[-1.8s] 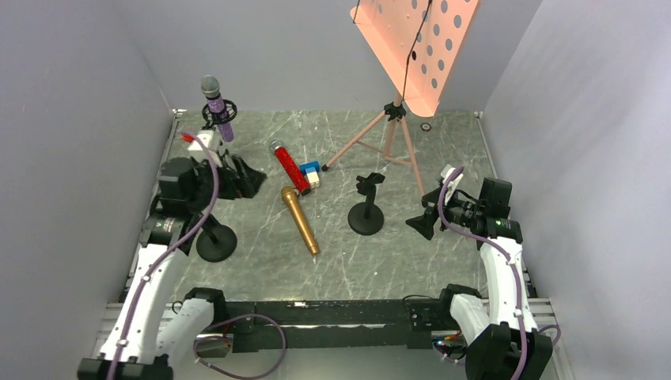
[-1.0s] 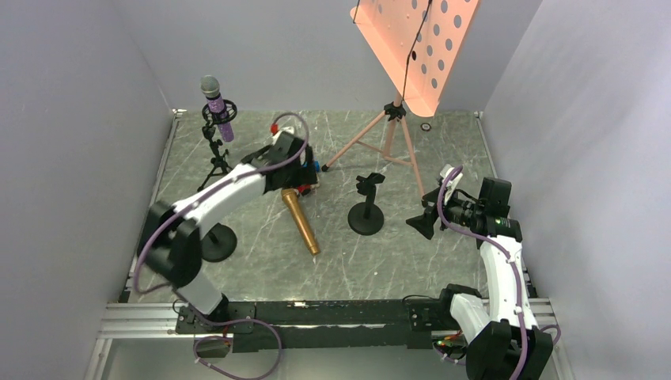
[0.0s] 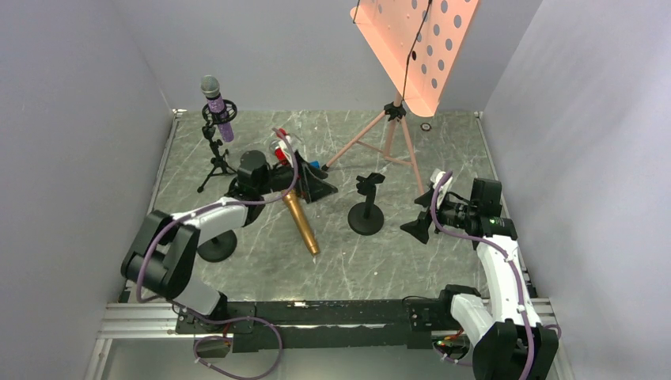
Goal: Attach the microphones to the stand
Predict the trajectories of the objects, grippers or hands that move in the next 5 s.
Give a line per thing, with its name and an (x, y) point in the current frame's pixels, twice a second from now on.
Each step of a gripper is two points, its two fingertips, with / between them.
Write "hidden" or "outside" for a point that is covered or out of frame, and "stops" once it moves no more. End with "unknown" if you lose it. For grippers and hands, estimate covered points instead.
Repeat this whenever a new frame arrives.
red microphone: (290, 167) (290, 167) (290, 167) (290, 167) (289, 167) (287, 168) (283, 146) (314, 188) (369, 211) (398, 212) (408, 211)
robot's left gripper: (328, 176)/(338, 190) (330, 169)/(341, 193) (317, 163)/(335, 187) (283, 150)/(310, 141) (274, 167)/(293, 159) (280, 168)/(289, 165) (279, 140)/(290, 137) (317, 190)/(320, 202) (376, 210)/(377, 224) (407, 208)/(409, 222) (415, 208)/(417, 222)
robot's right gripper: (401, 226)/(414, 201) (400, 226)/(413, 202) (389, 235)/(398, 208) (391, 234)/(401, 207) (391, 234)/(402, 207) (391, 234)/(402, 207) (391, 236)/(402, 209) (401, 226)/(408, 193) (401, 219)/(404, 182) (401, 217)/(399, 181) (395, 215)/(391, 187)

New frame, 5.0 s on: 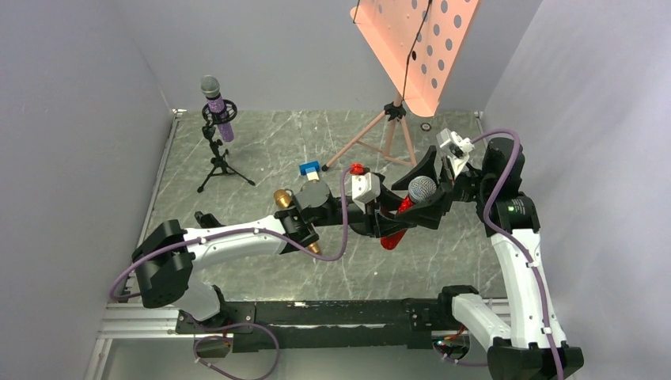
red microphone: (409, 211) (409, 208) (408, 207) (408, 203) (410, 193) (410, 194) (412, 198) stops
black round-base microphone stand: (366, 207) (366, 207) (366, 207) (366, 207) (366, 207) (366, 207) (366, 207) (366, 207) (345, 216) (330, 226) (330, 230)
robot's left gripper: (415, 208)/(417, 222) (416, 206)/(418, 220) (415, 204)/(417, 218) (415, 202)/(417, 216) (400, 195)/(407, 231) (333, 185)/(346, 217) (363, 167)/(369, 197) (375, 178)/(376, 182) (359, 187)/(359, 190) (340, 201)/(341, 204) (330, 193)/(339, 223)
robot's right gripper: (395, 215)/(391, 187) (397, 216)/(394, 186) (400, 212)/(397, 187) (400, 200)/(399, 189) (402, 193)/(402, 179) (402, 195)/(404, 181) (403, 198)/(405, 185) stops

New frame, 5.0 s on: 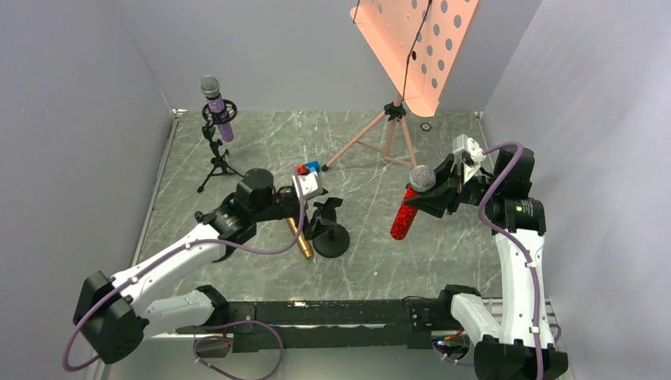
red microphone: (412, 200) (412, 200) (410, 200) (404, 198) (367, 186) (343, 191) (335, 196) stops
robot's left gripper: (327, 193)/(337, 223) (312, 200)/(325, 229) (317, 197)/(328, 220) (324, 207)/(327, 216) (323, 207)/(327, 217) (323, 207)/(327, 217) (324, 208)/(327, 218) (322, 208)/(326, 218) (322, 207)/(325, 217) (321, 207)/(325, 217) (321, 202)/(328, 223)
robot's right gripper: (405, 199)/(406, 186) (404, 200)/(405, 186) (403, 199)/(404, 186) (399, 200)/(400, 187) (358, 190)/(358, 176) (331, 195)/(330, 181) (326, 205)/(324, 191) (320, 204)/(318, 191) (318, 205)/(316, 192) (318, 205)/(316, 192) (314, 208)/(312, 195)

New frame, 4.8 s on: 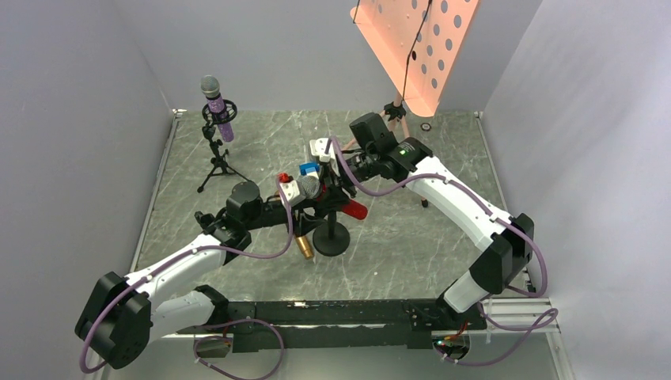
red microphone: (331, 197) (331, 197) (333, 197) (333, 197) (333, 196) (333, 196) (333, 195) (327, 189) (300, 136) (282, 104) (274, 102)
black round-base microphone stand: (331, 228) (331, 228) (331, 228) (331, 228) (331, 228) (331, 228) (330, 227) (325, 221) (302, 175) (286, 147) (279, 146)
robot's left gripper: (321, 204)/(327, 221) (319, 198)/(328, 224) (309, 199)/(322, 227) (303, 211)/(317, 236) (318, 221)/(333, 243) (324, 211)/(340, 230) (334, 209)/(342, 219) (331, 211)/(334, 215) (303, 155)/(308, 159) (285, 125)/(290, 126) (278, 130)/(283, 132)
robot's right gripper: (316, 207)/(314, 194) (315, 208)/(312, 195) (323, 223)/(317, 197) (344, 216)/(339, 184) (379, 226)/(381, 195) (384, 233)/(389, 204) stops

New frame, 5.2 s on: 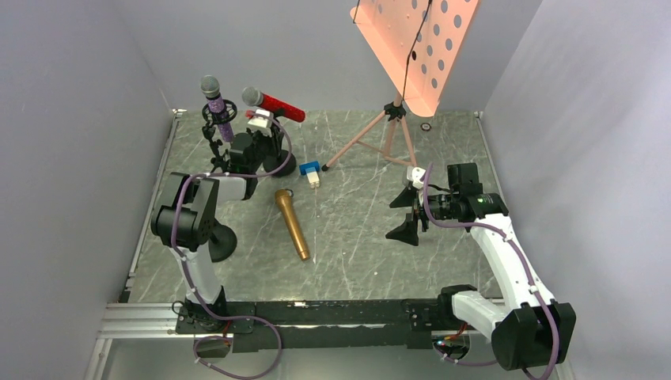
black round-base microphone stand: (215, 239) (215, 239) (215, 239) (215, 239) (215, 239) (215, 239) (215, 239) (215, 239) (241, 233) (312, 219) (356, 222)
robot's left gripper: (276, 130)/(284, 132) (263, 130)/(288, 137) (262, 159)/(287, 163) (254, 163)/(282, 168) (197, 195)/(227, 177) (184, 247)/(207, 222) (187, 248)/(207, 227) (202, 238)/(204, 236) (210, 227)/(210, 227) (285, 211)/(285, 211) (338, 200)/(338, 200)

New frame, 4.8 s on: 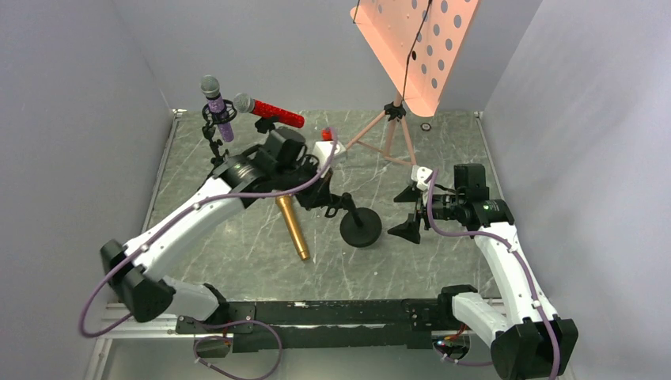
gold microphone: (291, 224) (291, 224) (291, 224) (291, 224) (291, 224) (291, 224) (287, 227) (281, 229) (306, 227) (344, 223) (361, 219)
robot's left gripper: (332, 202)/(332, 202) (346, 201)/(346, 201) (342, 178)/(356, 196) (276, 170)/(301, 177) (268, 218)/(293, 209) (273, 220)/(297, 213) (280, 218)/(288, 217) (278, 216)/(288, 217) (307, 217)/(312, 226) (361, 215)/(362, 227) (372, 211)/(374, 222)
robot's right gripper: (388, 230)/(394, 200) (388, 230)/(394, 200) (388, 230)/(395, 200) (388, 230)/(395, 200) (388, 229)/(395, 199) (388, 229)/(395, 199) (388, 229)/(395, 199) (388, 229)/(395, 200) (385, 225)/(386, 195) (371, 228)/(365, 195) (370, 227)/(362, 195)

